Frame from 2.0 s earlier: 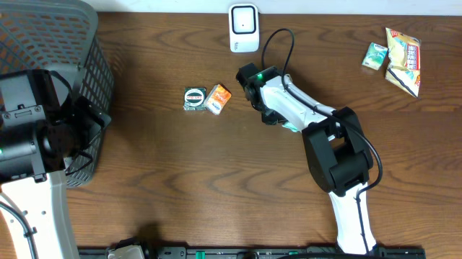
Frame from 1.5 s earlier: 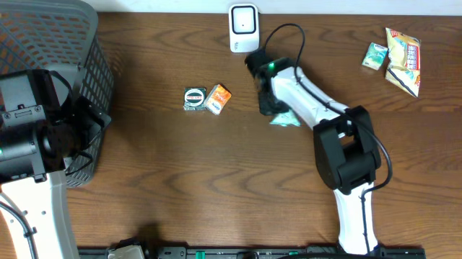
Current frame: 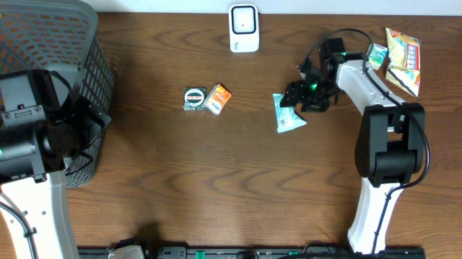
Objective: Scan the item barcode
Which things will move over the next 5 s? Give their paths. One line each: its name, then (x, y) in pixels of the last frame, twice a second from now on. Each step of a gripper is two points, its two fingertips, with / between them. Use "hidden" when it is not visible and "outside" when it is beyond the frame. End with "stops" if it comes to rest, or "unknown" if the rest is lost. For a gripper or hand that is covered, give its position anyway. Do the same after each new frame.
light teal wipes packet: (287, 113) (278, 110) (266, 97) (256, 90) (255, 85) (256, 79) (256, 82) (250, 87) (247, 90) (261, 93) (281, 103)
robot's right gripper: (283, 105)/(300, 109) (278, 109)/(278, 109) (272, 85)/(272, 85) (250, 88)/(250, 88) (255, 83)/(255, 83) (255, 72)/(255, 72) (254, 80)/(254, 80) (247, 84)/(247, 84) (245, 87)/(245, 87) (254, 88)/(254, 88) (284, 91)/(284, 91)

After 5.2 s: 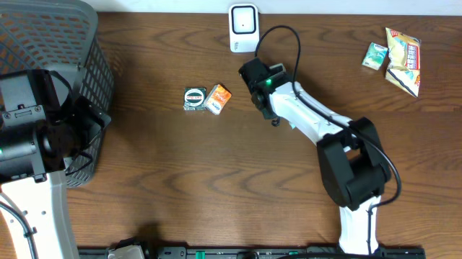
light teal wipes packet: (287, 109) (265, 120) (255, 124) (255, 124) (255, 124) (271, 106) (271, 108) (265, 117) (277, 119) stops
robot's right gripper: (289, 103)/(289, 103) (254, 122)/(267, 115) (252, 114)/(267, 107) (252, 113)/(271, 108) (254, 119)/(254, 119) (269, 97)/(269, 97) (279, 111)/(279, 111) (266, 122)/(266, 122) (281, 102)/(281, 102) (261, 111)/(280, 101) (280, 101)/(306, 103)

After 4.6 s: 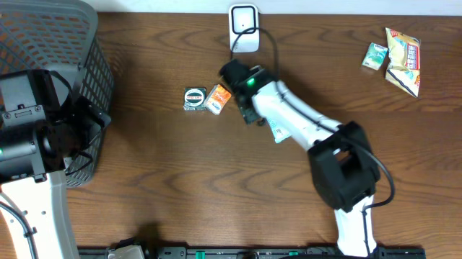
light teal wipes packet: (279, 122) (279, 122) (273, 124) (292, 107) (284, 113) (277, 120) (274, 122) (274, 122) (267, 99) (257, 61) (247, 22)
robot's right gripper: (256, 110)/(284, 99) (278, 106)/(302, 108) (272, 122)/(272, 122) (291, 100)/(291, 100) (285, 114)/(287, 112) (245, 125)/(274, 110) (269, 106)/(294, 102) (271, 115)/(289, 112) (265, 124)/(278, 121) (267, 102)/(267, 102) (248, 21)/(249, 21)

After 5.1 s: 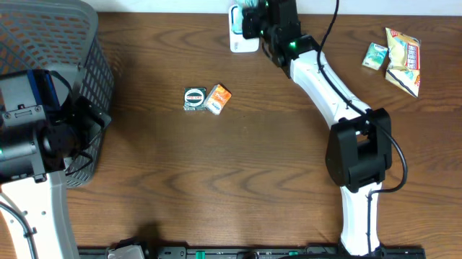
light teal wipes packet: (245, 14) (250, 17) (300, 17) (374, 75) (373, 82) stops
small orange tissue pack: (217, 99) (217, 99) (217, 99) (217, 99) (217, 99) (217, 99) (217, 99) (217, 99) (217, 99) (224, 100) (241, 104)
robot's right gripper: (246, 10)/(247, 10) (252, 17)/(253, 17) (307, 7)/(308, 7) (358, 46)/(389, 47) (263, 71)/(282, 71) (205, 86)/(234, 82) (214, 89)/(230, 88) (209, 90)/(226, 89) (218, 95)/(223, 95) (215, 91)/(215, 91) (239, 106)/(239, 106)

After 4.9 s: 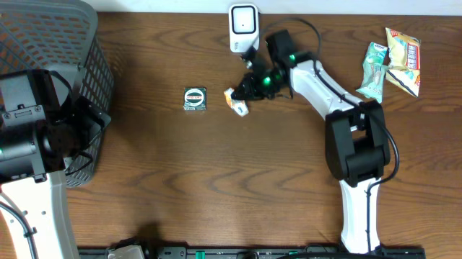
small orange tissue pack: (236, 101) (258, 113) (263, 114) (263, 114) (263, 114) (263, 114) (263, 114) (263, 113) (263, 106) (263, 96) (260, 93)
robot's right gripper: (233, 97)/(233, 97) (265, 107)/(272, 112) (257, 106)/(274, 106) (248, 107)/(272, 104) (248, 107)/(272, 104) (246, 104)/(274, 100) (260, 105)/(271, 103) (263, 110)/(270, 109) (264, 109)/(264, 109) (265, 93)/(265, 93) (261, 90)/(261, 90)

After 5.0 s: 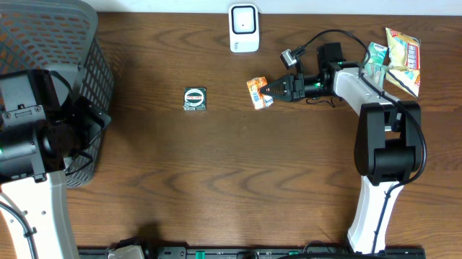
small orange tissue pack: (260, 93) (254, 96) (249, 98) (246, 88) (252, 28) hidden hidden hidden (355, 63) stops
robot's right gripper: (261, 90)/(261, 90) (254, 94)/(254, 94) (247, 99)/(247, 99) (250, 89)/(250, 89) (253, 28)/(253, 28) outside (244, 15)/(244, 15) (281, 15)/(281, 15) (347, 62)/(379, 51) (292, 29)/(324, 17) (192, 66)/(220, 53)

